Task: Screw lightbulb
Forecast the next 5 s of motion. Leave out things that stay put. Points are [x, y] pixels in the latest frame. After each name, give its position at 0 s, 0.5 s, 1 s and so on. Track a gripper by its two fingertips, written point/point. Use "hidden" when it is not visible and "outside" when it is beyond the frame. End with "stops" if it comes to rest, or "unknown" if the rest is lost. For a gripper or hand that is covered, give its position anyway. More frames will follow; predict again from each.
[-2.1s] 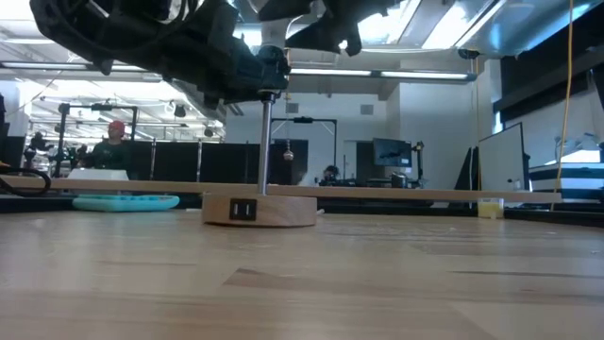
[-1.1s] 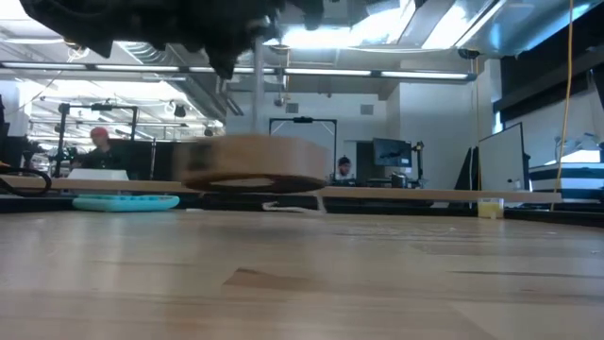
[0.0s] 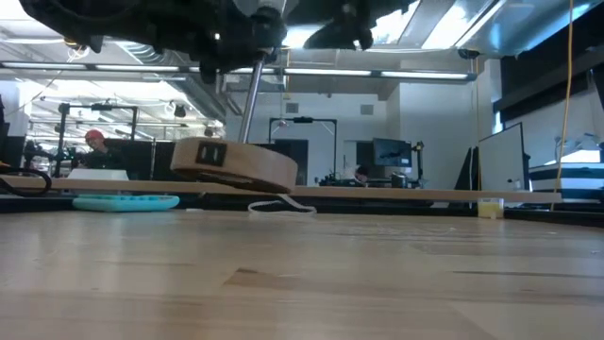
lamp with round wooden base: [244, 118] [244, 121] [216, 95] [224, 101] [233, 106] [238, 104] [244, 93] [243, 91] [239, 96] [234, 100] [236, 100]
robot's left gripper: [278, 53]/[281, 42] [275, 61]/[280, 52] [275, 1]/outside outside [279, 42]/[283, 32] [271, 53]/[278, 45] [274, 48]/[280, 40] outside [283, 7]/outside [271, 43]/[277, 36] [267, 50]/[275, 44]
robot's right gripper: [290, 22]/[306, 44] outside/[268, 17] outside outside outside/[307, 30] outside/[280, 23] outside/[268, 3] outside outside outside/[306, 22] outside/[273, 12]

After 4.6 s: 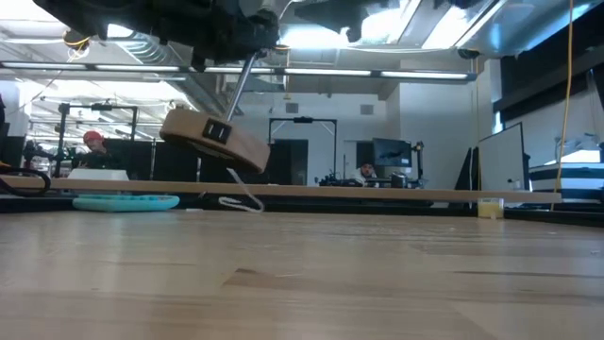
lamp with round wooden base: [233, 101] [236, 99] [224, 71] [219, 48] [237, 71] [240, 91] [235, 99] [243, 94] [229, 66] [239, 81] [239, 94]
robot's left gripper: [269, 49]/[275, 42] [268, 49]/[275, 42] [280, 1]/outside outside [284, 0]/outside [267, 44]/[275, 37] [263, 50]/[271, 45] [270, 37]/[276, 28] outside [283, 11]/outside [274, 36]/[279, 28]
robot's right gripper: outside/[296, 14] outside/[273, 14] outside outside outside outside/[289, 25] outside/[267, 13] outside outside outside/[288, 7] outside/[297, 22]

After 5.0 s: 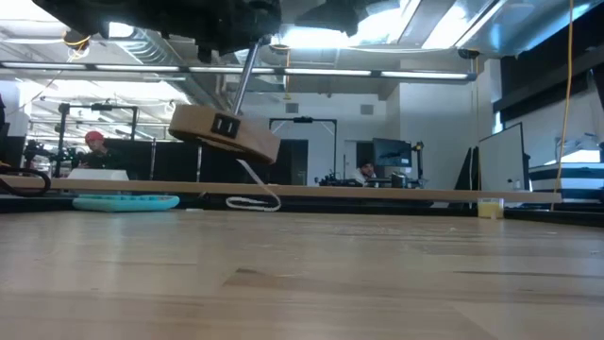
lamp with round wooden base: [239, 94] [238, 95] [238, 91] [224, 64] [232, 101] [229, 134] [214, 145] stops
white light bulb: hidden [270, 0] hidden hidden [328, 12] [347, 68] [377, 118] [394, 163] [394, 192] [400, 195] [402, 195]
robot's left gripper: [274, 36]/[279, 28] [269, 41]/[276, 34] [270, 36]/[277, 28] outside [269, 30]/[267, 20] [273, 80]/[272, 72] [260, 126]/[255, 115] [202, 125]/[190, 108] [192, 126]/[180, 108] [196, 76]/[183, 56] [172, 70]/[166, 45]
robot's right gripper: outside/[297, 22] outside/[262, 8] outside outside [304, 2]/[304, 14] [344, 100]/[344, 105] [386, 144]/[384, 147] [414, 190]/[409, 190] [411, 214]/[404, 211] [446, 122]/[431, 132] [438, 95]/[430, 115]

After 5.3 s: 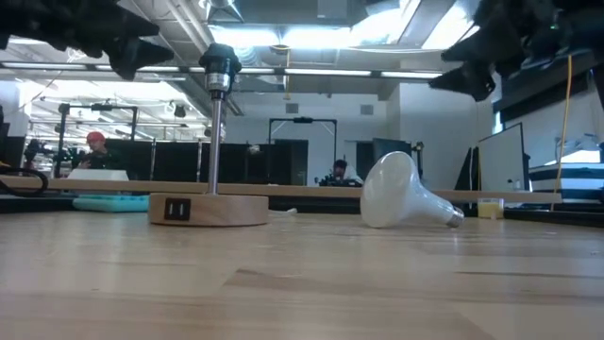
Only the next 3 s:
robot's left gripper: [173, 58]/[160, 37] [163, 76]/[146, 56] [164, 88]/[149, 68] stops
robot's right gripper: [438, 62]/[428, 87] [463, 50]/[449, 79] [468, 80]/[461, 106] [489, 72]/[466, 103] stops

